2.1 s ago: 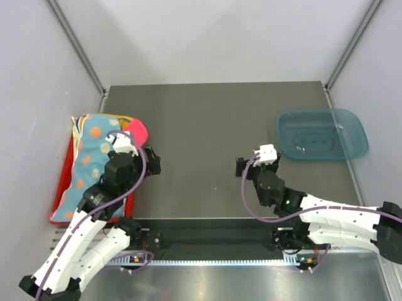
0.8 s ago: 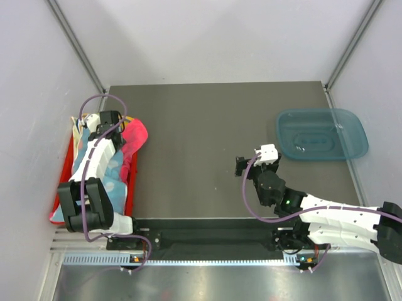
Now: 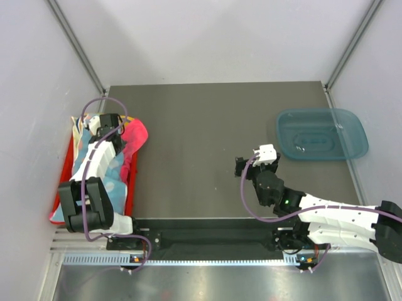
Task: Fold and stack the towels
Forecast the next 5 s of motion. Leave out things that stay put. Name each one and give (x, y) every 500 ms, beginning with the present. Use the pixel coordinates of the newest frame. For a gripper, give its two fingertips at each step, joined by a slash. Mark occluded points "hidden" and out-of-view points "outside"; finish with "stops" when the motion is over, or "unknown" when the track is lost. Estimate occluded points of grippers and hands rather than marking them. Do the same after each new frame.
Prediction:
blue polka-dot towel: (92, 173) (97, 176) (136, 171) (187, 184) (214, 192) (213, 194) (212, 195) (212, 195) (211, 194) (210, 189) (205, 176)
robot's left gripper: (117, 150)/(117, 150) (115, 129)/(115, 129) (172, 137)/(172, 137) (227, 181)/(227, 181) (235, 199)/(245, 202) (187, 179)/(198, 175) (211, 165)/(223, 164) (225, 169)/(236, 172) (232, 169)/(234, 169) (218, 154)/(218, 154) (216, 125)/(216, 125)
robot's right gripper: (237, 156)/(261, 153) (237, 157)/(261, 154) (244, 152)/(268, 151) (262, 141)/(286, 146) (255, 146)/(279, 147) (236, 150)/(257, 147) (240, 158)/(254, 156) (258, 162)/(275, 165) (260, 163)/(277, 166) (259, 163)/(276, 165) (251, 151)/(269, 153)

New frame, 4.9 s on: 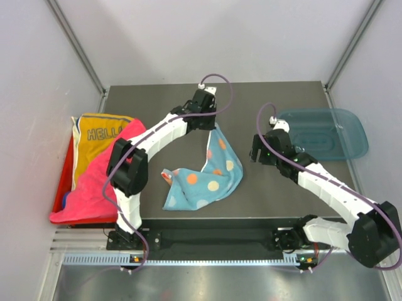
blue polka-dot towel: (206, 177) (203, 174) (199, 183) (198, 184) (197, 184) (197, 184) (198, 184) (198, 183) (198, 183) (199, 179) (202, 152)
robot's left gripper: (213, 126)/(213, 126) (213, 123)/(213, 123) (181, 179)/(181, 179) (166, 183)/(166, 183) (165, 183)/(165, 183) (167, 180)/(167, 180) (172, 164)/(172, 164) (172, 164)/(172, 164) (172, 168)/(172, 168) (174, 157)/(174, 157) (175, 128)/(175, 128)
robot's right gripper: (252, 153)/(270, 155) (250, 147)/(268, 148) (241, 149)/(258, 149) (206, 150)/(221, 144) (198, 167)/(211, 161) (206, 159)/(206, 159) (208, 146)/(214, 144) (209, 153)/(215, 150) (208, 156)/(211, 154) (212, 150)/(212, 150) (232, 110)/(232, 110)

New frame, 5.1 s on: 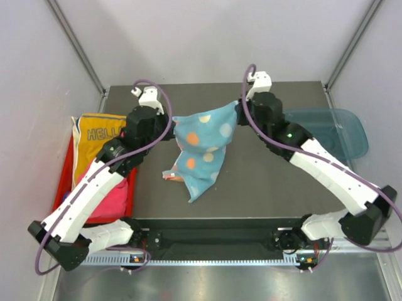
blue polka-dot towel: (202, 147) (215, 133) (218, 137) (219, 137) (212, 131) (215, 140) (216, 150) (216, 152) stops
robot's left gripper: (173, 123)/(173, 123) (170, 108)/(170, 108) (168, 105)/(168, 105) (172, 95)/(172, 95) (174, 86)/(174, 86) (183, 114)/(183, 114) (186, 134)/(186, 134) (185, 141)/(185, 141) (187, 146)/(187, 146) (186, 152)/(186, 152) (187, 164)/(187, 164)
robot's right gripper: (237, 106)/(237, 106) (262, 96)/(262, 96) (275, 91)/(275, 91) (256, 85)/(256, 85) (234, 79)/(234, 79) (239, 104)/(240, 104) (246, 127)/(246, 127) (245, 139)/(245, 139) (247, 144)/(247, 144) (247, 151)/(247, 151) (247, 156)/(247, 156)

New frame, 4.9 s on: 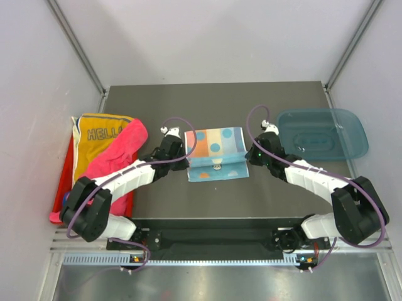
robot's left gripper: (187, 163)/(187, 163) (185, 170)/(191, 169) (188, 155)/(195, 154) (191, 160)/(197, 160) (192, 168)/(197, 167) (194, 173)/(198, 172) (191, 165)/(196, 165) (184, 134)/(189, 133) stops
robot's right gripper: (247, 155)/(247, 156) (244, 160)/(251, 162) (243, 151)/(249, 152) (241, 153)/(246, 153) (243, 162)/(247, 162) (246, 164)/(250, 165) (244, 154)/(249, 155) (230, 126)/(235, 126) (237, 128)/(242, 128) stops

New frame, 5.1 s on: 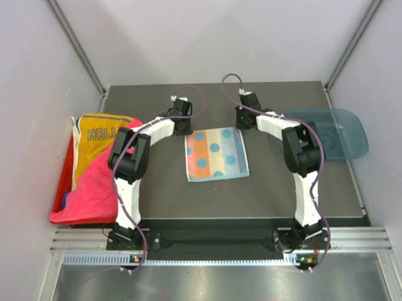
blue polka-dot towel: (216, 154) (216, 152) (216, 153) (216, 154) (216, 160) (216, 161) stops
robot's left gripper: (185, 133)/(188, 133) (189, 130)/(189, 130) (188, 124)/(188, 124) (189, 135)/(189, 135) (189, 148)/(189, 148) (187, 153)/(187, 153) (188, 159)/(188, 159) (187, 161)/(189, 161) (181, 157)/(185, 156) (192, 166)/(193, 166) (189, 170)/(190, 170)
robot's right gripper: (237, 127)/(239, 127) (240, 126)/(240, 126) (243, 121)/(243, 121) (246, 131)/(246, 131) (247, 148)/(247, 148) (245, 153)/(245, 153) (246, 157)/(247, 157) (247, 162)/(248, 162) (249, 158)/(253, 158) (242, 165)/(246, 166) (245, 173)/(248, 174)

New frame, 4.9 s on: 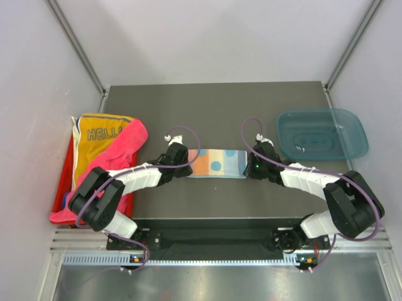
blue polka-dot towel: (216, 164) (216, 164) (216, 164) (216, 164) (217, 163) (225, 160) (245, 150) (267, 140) (287, 132) (292, 132) (299, 131)
robot's left gripper: (190, 170)/(190, 170) (190, 159)/(192, 159) (191, 157)/(193, 157) (192, 159)/(194, 159) (191, 157)/(194, 157) (183, 155)/(186, 155) (177, 161)/(180, 161) (173, 167)/(176, 167) (171, 170)/(175, 171) stops
robot's right gripper: (245, 173)/(247, 174) (243, 156)/(252, 157) (239, 163)/(251, 163) (237, 164)/(249, 165) (237, 164)/(242, 164) (247, 155)/(247, 155) (265, 133)/(266, 133) (291, 127)/(291, 127) (313, 130)/(314, 130) (318, 133)/(319, 133) (328, 130)/(328, 130)

